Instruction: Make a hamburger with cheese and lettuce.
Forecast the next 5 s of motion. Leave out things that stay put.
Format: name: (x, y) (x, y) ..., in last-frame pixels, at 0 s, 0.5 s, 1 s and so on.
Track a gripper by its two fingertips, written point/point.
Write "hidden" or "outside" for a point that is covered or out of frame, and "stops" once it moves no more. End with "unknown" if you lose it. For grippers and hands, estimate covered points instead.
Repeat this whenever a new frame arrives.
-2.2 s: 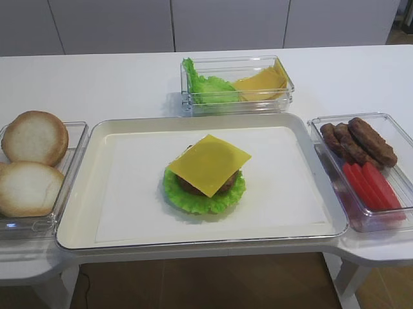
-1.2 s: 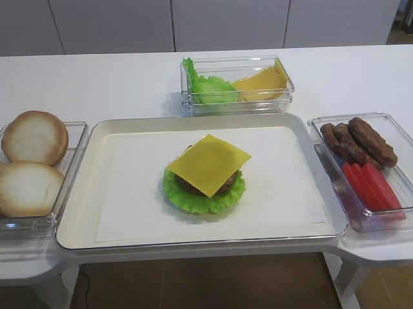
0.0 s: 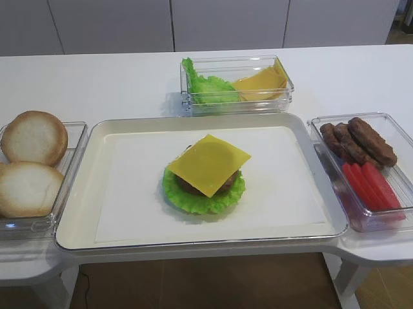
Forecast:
sesame top bun: (0, 183) (0, 183) (0, 183) (0, 183) (0, 183) (0, 183) (0, 183) (0, 179) (0, 169) (0, 164) hidden
pale bun half: (29, 189) (29, 189) (29, 189) (29, 189) (29, 189) (29, 189) (29, 189) (30, 187) (30, 184) (21, 183) (11, 186)

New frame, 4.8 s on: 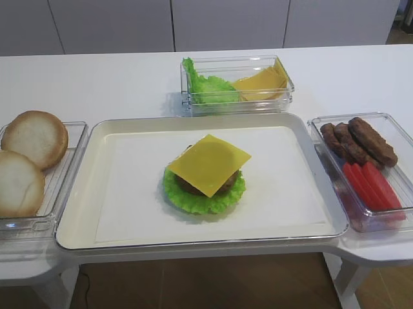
sesame top bun: hidden hidden (5, 123) (44, 116) (108, 114) hidden hidden hidden hidden hidden hidden
pale bun half: (12, 184) (11, 189) (14, 192) stops
robot's left gripper: outside outside outside (9, 100)/(19, 104) (106, 81)/(114, 89) (165, 96)/(170, 105) (187, 106)/(192, 115) (195, 104)/(200, 112) (195, 109)/(199, 117) (195, 107)/(199, 115) (195, 112)/(199, 120)

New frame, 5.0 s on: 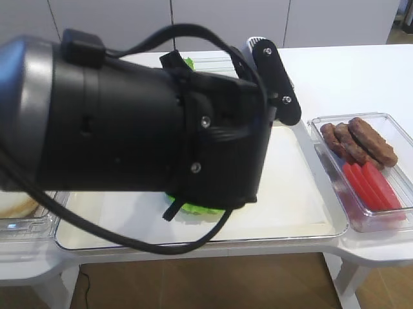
white paper liner: (209, 183) (209, 183) (209, 183) (209, 183) (209, 183) (209, 183) (209, 183) (209, 183) (209, 183) (205, 181) (202, 176)
robot's left gripper: (195, 112)/(199, 120) (199, 108)/(203, 116) (194, 115)/(198, 122) (186, 110)/(189, 117) (187, 116)/(190, 124) (187, 116)/(191, 124) (190, 116)/(194, 125) (190, 115)/(195, 127) (200, 120)/(206, 133) (204, 131)/(212, 146) (205, 139)/(216, 156)

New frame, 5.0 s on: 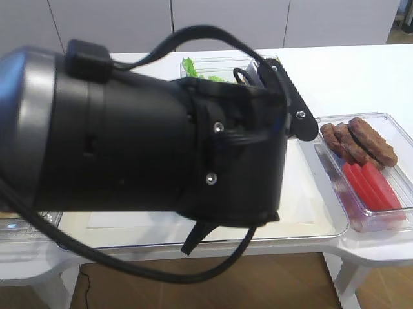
robot's left gripper: (205, 140)/(216, 157) (204, 144)/(217, 164) (201, 139)/(221, 170) (194, 140)/(215, 171) (184, 159)/(202, 192) (182, 163)/(201, 195) (185, 168)/(203, 201) (179, 163)/(196, 195) (180, 157)/(197, 188) (185, 160)/(201, 191) (180, 155)/(196, 186)

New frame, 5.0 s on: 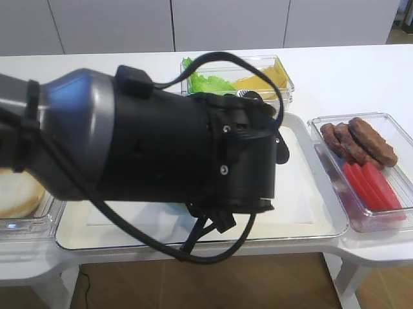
robot's left gripper: (180, 155)/(196, 186) (180, 153)/(197, 183) (179, 151)/(199, 185) (183, 149)/(209, 189) (131, 126)/(165, 163) (3, 87)/(51, 104) outside outside stops

